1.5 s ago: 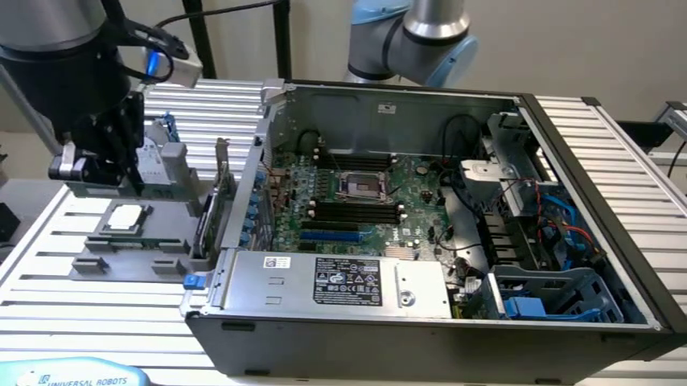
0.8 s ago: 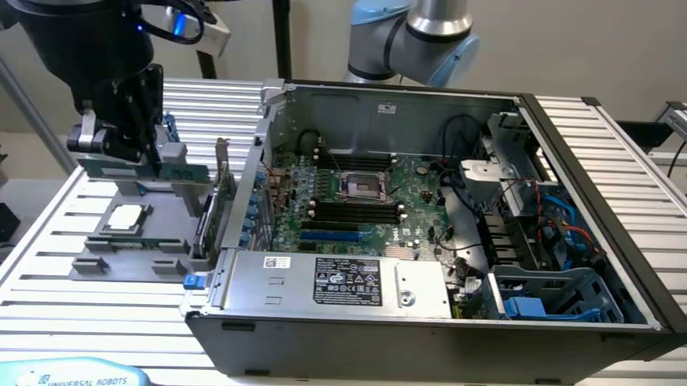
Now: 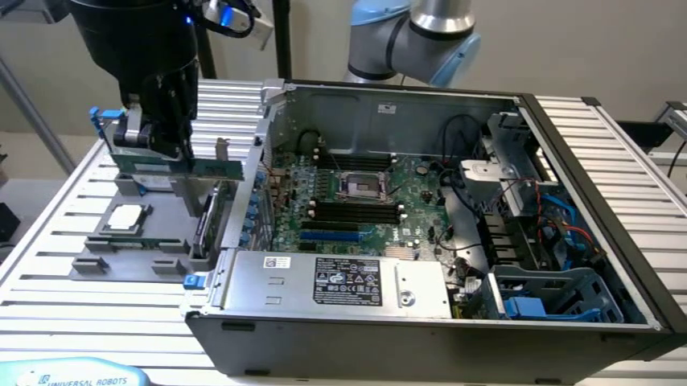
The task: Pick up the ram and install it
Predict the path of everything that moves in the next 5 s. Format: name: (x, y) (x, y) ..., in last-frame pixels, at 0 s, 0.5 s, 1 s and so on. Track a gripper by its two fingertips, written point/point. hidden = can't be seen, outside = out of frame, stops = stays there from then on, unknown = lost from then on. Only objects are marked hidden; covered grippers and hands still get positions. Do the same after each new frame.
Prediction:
green RAM stick: (178, 167) (200, 167) (221, 167) (243, 167) (266, 168) (287, 169) (308, 170) (328, 171) (341, 168) (350, 165) (356, 159)
gripper: (184, 165)/(183, 167) (206, 165)/(205, 167) (228, 165)/(227, 168) (250, 166)/(249, 168) (271, 166)/(271, 169) (293, 167)/(292, 169) (314, 169)/(314, 172) (334, 171)/(334, 173) (347, 168)/(347, 170) (355, 165)/(355, 167) (360, 160)/(360, 162)

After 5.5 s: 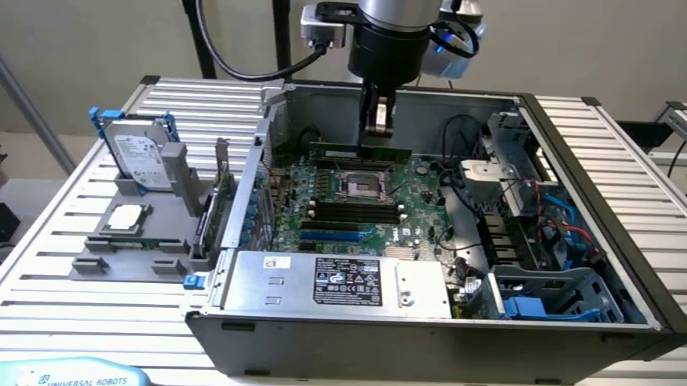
green RAM stick: (360, 153) (361, 152) (363, 150) (365, 149) (365, 149) (365, 149) (364, 151) (362, 157) (360, 162) (359, 167) (359, 171)
gripper: (364, 153)/(364, 155) (368, 149)/(368, 150) (369, 149)/(369, 151) (369, 149)/(369, 151) (369, 149)/(369, 151) (369, 149)/(369, 151) (368, 151)/(369, 153) (365, 156)/(365, 158) (362, 161)/(362, 163) (361, 166)/(361, 168) (361, 172)/(361, 174)

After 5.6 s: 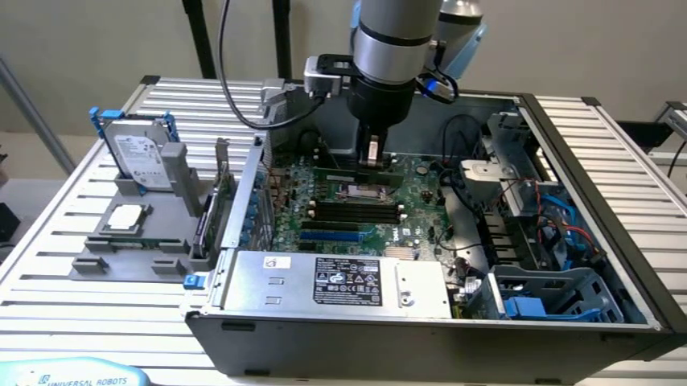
green RAM stick: (359, 177) (359, 182) (359, 186) (359, 191) (359, 195) (359, 199) (359, 201) (358, 203) stops
gripper: (361, 178)/(361, 179) (361, 182)/(361, 184) (361, 187)/(361, 188) (361, 190)/(361, 192) (361, 194)/(361, 195) (362, 197)/(362, 199) (362, 199)/(362, 201) (362, 201)/(362, 203) (361, 204)/(361, 206) stops

